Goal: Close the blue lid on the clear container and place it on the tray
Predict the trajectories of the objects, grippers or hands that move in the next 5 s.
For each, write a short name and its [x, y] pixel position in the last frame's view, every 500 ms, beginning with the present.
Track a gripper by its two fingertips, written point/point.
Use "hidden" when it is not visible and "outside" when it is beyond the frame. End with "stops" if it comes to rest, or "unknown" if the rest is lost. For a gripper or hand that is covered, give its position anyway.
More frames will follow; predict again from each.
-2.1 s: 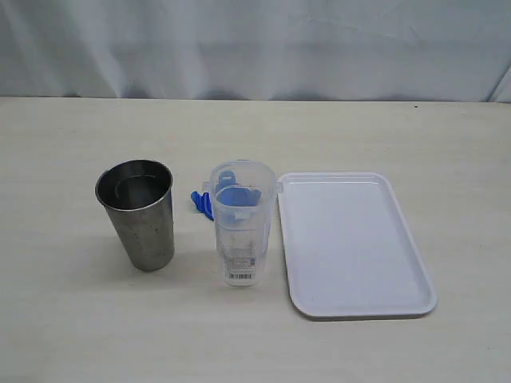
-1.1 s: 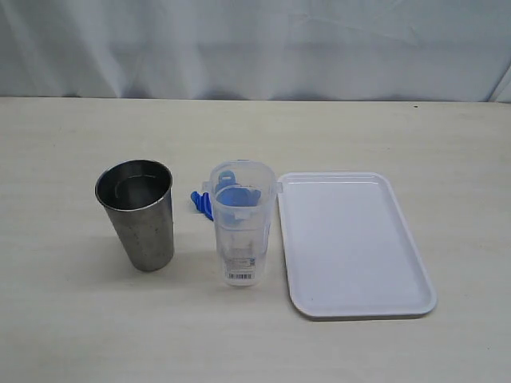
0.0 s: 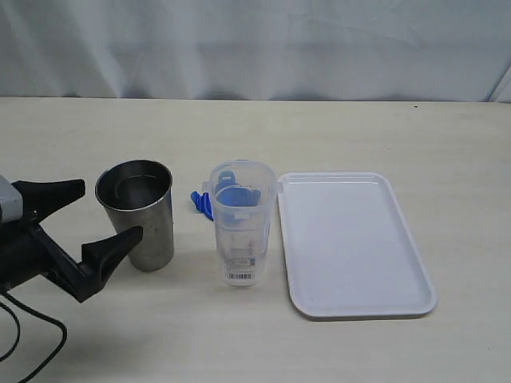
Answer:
stainless steel cup: [139, 212] [139, 212] [140, 211] [145, 209] [152, 208] [155, 207] [162, 204] [158, 175] [166, 150] [178, 130] [189, 109]
robot's left gripper: [85, 186]/[140, 231] [112, 191]/[158, 233] [142, 179]/[178, 223] [163, 179]/[198, 227] [162, 178]/[198, 226] [167, 183]/[193, 219] [173, 182]/[197, 220] [167, 150]/[194, 190] [163, 111]/[194, 146] [185, 60]/[217, 96] [201, 75]/[227, 122]

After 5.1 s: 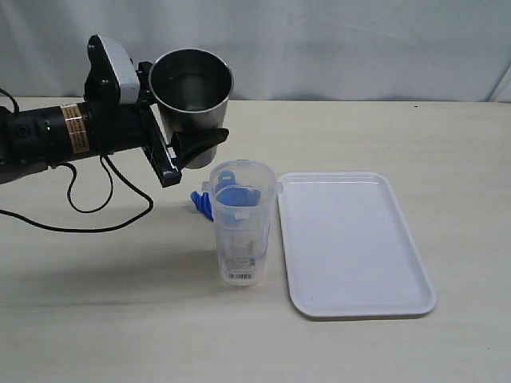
stainless steel cup: [192, 105] [196, 112] [200, 118] [201, 120] [202, 120] [203, 121] [205, 121] [211, 117] [197, 102] [166, 79] [158, 85]
robot's left gripper: [205, 82]/[229, 131] [210, 89]/[229, 144] [210, 93]/[224, 151] [211, 92]/[223, 152] [212, 92]/[222, 152] [213, 92]/[222, 152] [214, 92]/[223, 153] [221, 94]/[232, 154] [201, 81]/[229, 129] [147, 58]/[189, 76] [153, 62]/[191, 73]

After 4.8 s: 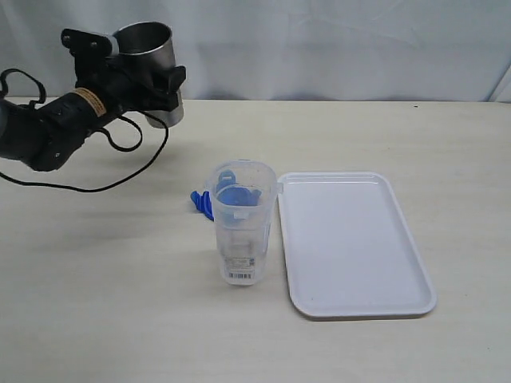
stainless steel cup: [152, 73] [165, 105] stops
robot's left gripper: [145, 58]/[185, 69] [159, 87]/[194, 97] [159, 93]/[194, 103] [149, 100]/[196, 113] [143, 112]/[190, 125] [125, 127]/[176, 141] [143, 170]/[149, 171] [171, 197]/[191, 198] [181, 202]/[201, 201] [179, 196]/[199, 195] [187, 179]/[206, 177]

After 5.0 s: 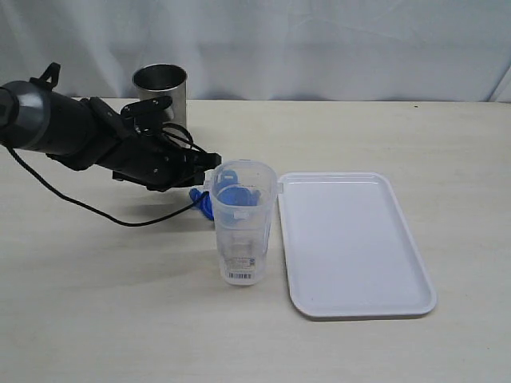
blue lid: [227, 199] [227, 199] [226, 200] [217, 199] [197, 177] [178, 123] [180, 66] [228, 57] [247, 69] [266, 81] [219, 53]
robot's left gripper: [187, 179]/[206, 177] [187, 194]/[207, 193] [197, 191]/[203, 190] [199, 191]/[200, 191] [191, 156]/[192, 156] [173, 89]/[175, 90] [174, 35]/[175, 37] [228, 23]/[228, 25] [242, 36]/[243, 39] [271, 46]/[271, 49] [219, 33]/[220, 36]

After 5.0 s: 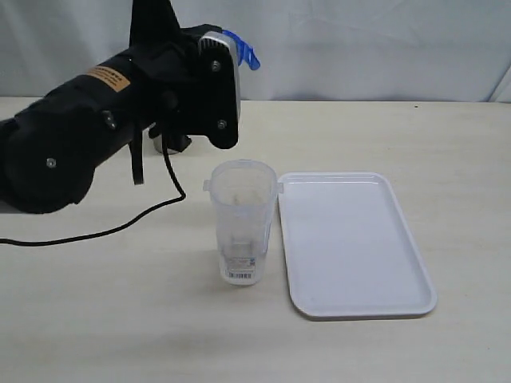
blue lid: [219, 53] [242, 107] [247, 126] [255, 123] [253, 126] [253, 131] [253, 137] [250, 142] [241, 150] [241, 157] [242, 160]
robot's left gripper: [219, 33]/[220, 36] [243, 87]/[243, 90] [247, 107]/[247, 109] [256, 106]/[257, 109] [254, 110]/[254, 112] [248, 114]/[248, 117] [253, 116]/[253, 119] [252, 128]/[252, 130] [242, 147]/[242, 150] [246, 161]/[246, 164] [250, 175]/[249, 178]

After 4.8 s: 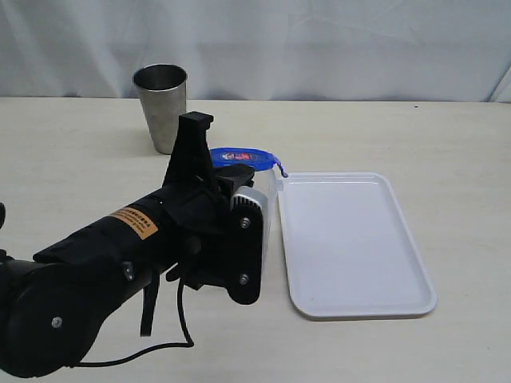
blue lid: [243, 160] [242, 161] [241, 162] [242, 164] [242, 166] [242, 169] [243, 170] [243, 173] stops
robot's left gripper: [249, 172]/[249, 174] [260, 189]/[260, 191] [243, 195]/[243, 197] [243, 195]/[243, 197] [249, 196]/[249, 199] [246, 195]/[245, 198] [254, 199]/[254, 202] [249, 208]/[249, 210] [250, 215]/[250, 217] [249, 214]/[249, 216] [253, 209]/[253, 211]

